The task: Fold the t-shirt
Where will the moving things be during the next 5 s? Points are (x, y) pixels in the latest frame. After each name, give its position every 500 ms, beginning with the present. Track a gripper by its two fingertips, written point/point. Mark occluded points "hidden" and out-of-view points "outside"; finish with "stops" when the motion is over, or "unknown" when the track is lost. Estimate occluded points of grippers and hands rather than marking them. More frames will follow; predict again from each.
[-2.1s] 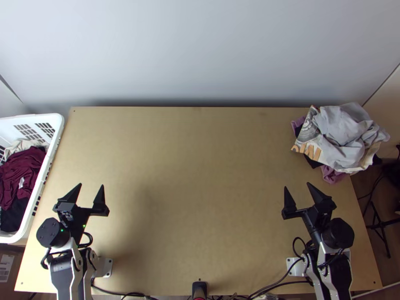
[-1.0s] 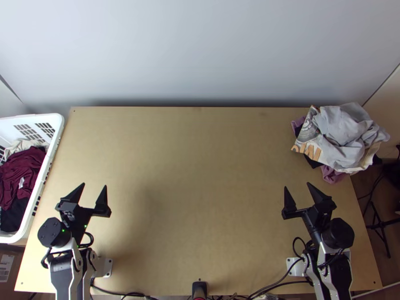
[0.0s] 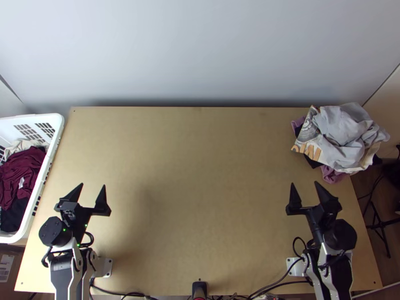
robot's left gripper: (85, 184)/(108, 187) (65, 166)/(90, 165) (58, 137)/(82, 134) (65, 113)/(88, 110) (60, 107)/(83, 104) (19, 128)/(41, 121) (2, 150)/(21, 140) (9, 165)/(26, 155) (19, 161)/(35, 153) (30, 156)/(31, 156) (6, 140)/(6, 140)
robot's right gripper: (290, 183)/(314, 181) (301, 160)/(329, 158) (304, 115)/(334, 115) (285, 85)/(313, 85) (279, 90)/(305, 90) (266, 104)/(291, 103) (266, 113)/(291, 111) (266, 115)/(292, 113) (266, 119)/(291, 116) (268, 120)/(293, 117) (267, 122)/(292, 119)

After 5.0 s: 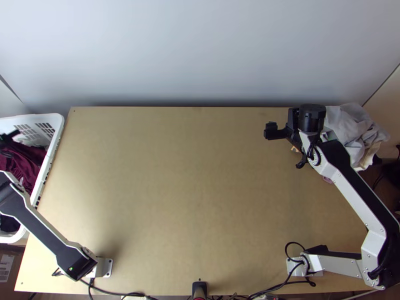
maroon t-shirt: (18, 168) (17, 157) (23, 132) (81, 129) (140, 127) (179, 133) (199, 140) (219, 147) (212, 169) (196, 168) (190, 168)
robot's left gripper: (6, 140)/(6, 140) outside outside outside (84, 31)/(84, 31) (162, 73)/(162, 73) (217, 78)/(217, 78) (223, 65)/(223, 65) (194, 113)/(194, 113) (137, 118)/(137, 118) (120, 127)/(120, 127)
robot's right gripper: (267, 122)/(292, 119) (265, 122)/(290, 119) (262, 129)/(286, 125) (261, 144)/(285, 140) (266, 155)/(290, 153) (270, 164)/(293, 162) (277, 172)/(300, 172) (277, 173)/(301, 172) (275, 174)/(298, 173) (267, 179)/(289, 176) (239, 193)/(256, 186)

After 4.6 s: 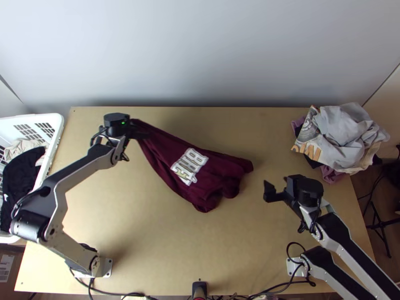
maroon t-shirt: (193, 168) (190, 168) (186, 167) (184, 163) (189, 154) (193, 146) stops
robot's left gripper: (131, 121)/(131, 121) (119, 127)/(119, 127) (114, 127)/(114, 127) (113, 130)/(113, 130) (121, 130)/(121, 130) (129, 138)/(129, 138) (131, 138)/(131, 138) (129, 137)/(129, 137) (126, 138)/(126, 138) (124, 140)/(124, 140) (121, 141)/(121, 141)
robot's right gripper: (262, 181)/(284, 177) (233, 195)/(249, 188) (215, 189)/(229, 183) (228, 153)/(228, 153) (248, 96)/(248, 96) (238, 116)/(256, 117) (226, 163)/(244, 160) (222, 166)/(239, 164) (225, 148)/(229, 147) (239, 131)/(239, 131) (257, 93)/(257, 93)

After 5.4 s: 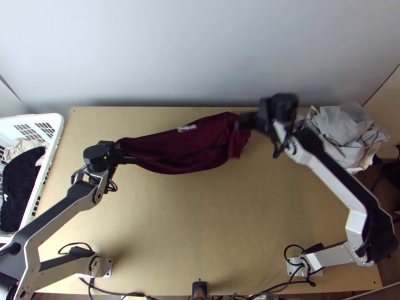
maroon t-shirt: (191, 144) (189, 145) (189, 145) (189, 145) (190, 145) (191, 145) (198, 142) (208, 137) (217, 129) (220, 125) (221, 124)
robot's left gripper: (119, 142)/(119, 142) (120, 142)/(120, 142) (120, 142)/(120, 142) (119, 142)/(119, 142) (120, 141)/(120, 141) (121, 142)/(121, 142) (129, 149)/(150, 156) (121, 155)/(142, 163) (109, 159)/(131, 165) (137, 161)/(155, 169) (163, 175)/(180, 185)
robot's right gripper: (237, 115)/(242, 115) (233, 164)/(250, 159) (243, 165)/(260, 162) (233, 160)/(250, 157) (232, 160)/(234, 159) (248, 132)/(249, 132) (257, 101)/(257, 101) (268, 78)/(269, 78) (292, 39)/(292, 39) (298, 25)/(298, 25) (297, 27)/(297, 27)

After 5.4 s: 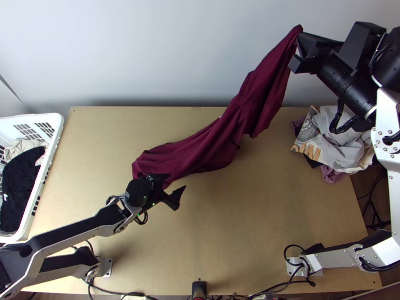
maroon t-shirt: (222, 124) (222, 124) (222, 124) (228, 123) (231, 130) (239, 148) (244, 151) (250, 154) (254, 156) stops
robot's left gripper: (171, 175)/(187, 188) (178, 158)/(194, 171) (196, 158)/(198, 159) (158, 136)/(158, 136) (107, 122)/(107, 122) (114, 138)/(117, 140) (147, 170)/(161, 181) (149, 178)/(161, 188) (168, 202)/(179, 207) (184, 204)/(197, 202) (203, 207)/(217, 204)
robot's right gripper: (294, 32)/(295, 32) (295, 33)/(295, 33) (295, 33)/(295, 33) (305, 34)/(305, 34) (389, 10)/(390, 10) (398, 9)/(398, 9) (352, 20)/(352, 21) (327, 28)/(327, 28) (321, 32)/(321, 33) (322, 36)/(322, 36) (326, 43)/(327, 43)

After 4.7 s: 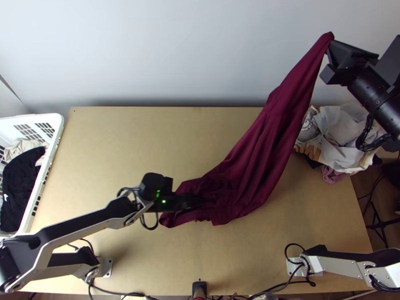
maroon t-shirt: (254, 158) (255, 158) (256, 158) (255, 159) (251, 159) (242, 153) (241, 119) (226, 124) (202, 176) (200, 210) (205, 182)
robot's left gripper: (193, 206)/(207, 203) (203, 204)/(218, 202) (202, 196)/(216, 193) (207, 190)/(207, 189) (191, 176)/(191, 176) (143, 131)/(143, 131) (71, 78)/(71, 78) (12, 69)/(12, 69) (13, 125)/(13, 125) (2, 136)/(2, 136) (21, 96)/(21, 96)
robot's right gripper: (324, 39)/(325, 39) (328, 42)/(328, 42) (329, 40)/(329, 40) (324, 43)/(324, 43) (320, 45)/(320, 45) (327, 42)/(327, 42) outside outside outside outside (357, 61)/(357, 61)

